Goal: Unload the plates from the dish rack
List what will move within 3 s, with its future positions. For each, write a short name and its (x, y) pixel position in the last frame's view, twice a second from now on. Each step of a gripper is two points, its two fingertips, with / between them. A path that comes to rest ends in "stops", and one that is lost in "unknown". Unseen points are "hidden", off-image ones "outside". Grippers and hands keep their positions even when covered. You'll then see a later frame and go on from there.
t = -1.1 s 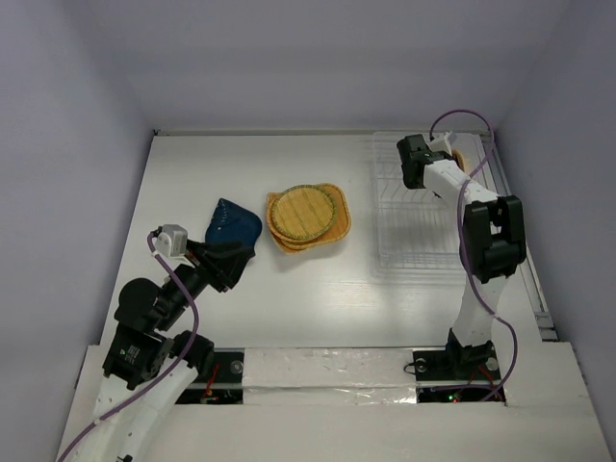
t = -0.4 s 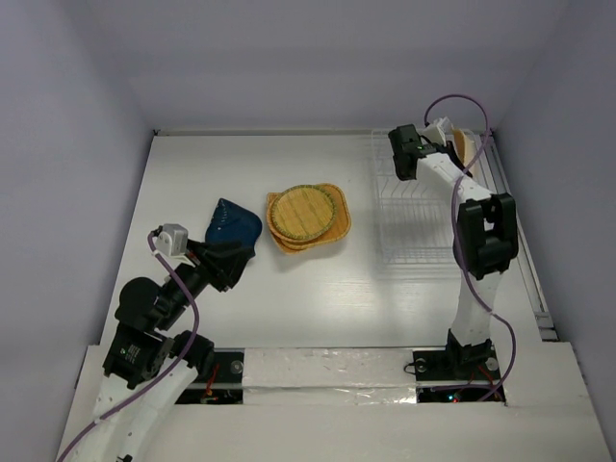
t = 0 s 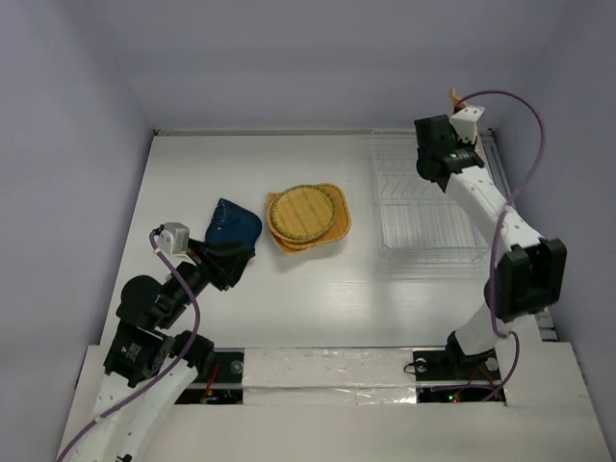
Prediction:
orange leaf-shaped woven plate: (462, 127) (336, 166) (296, 197) (295, 208) stops
left gripper: (254, 251)/(243, 244) (253, 246)/(240, 240) (247, 238)/(236, 233) (247, 236)/(235, 232) (249, 236)/(235, 232) (256, 238)/(231, 231) (254, 229)/(223, 222)
right gripper: (460, 146)/(469, 144) (356, 191)/(361, 194) (320, 219)/(325, 220) (318, 226)/(324, 227) (320, 221)/(330, 223) (332, 193)/(358, 204) (469, 194)/(491, 191)

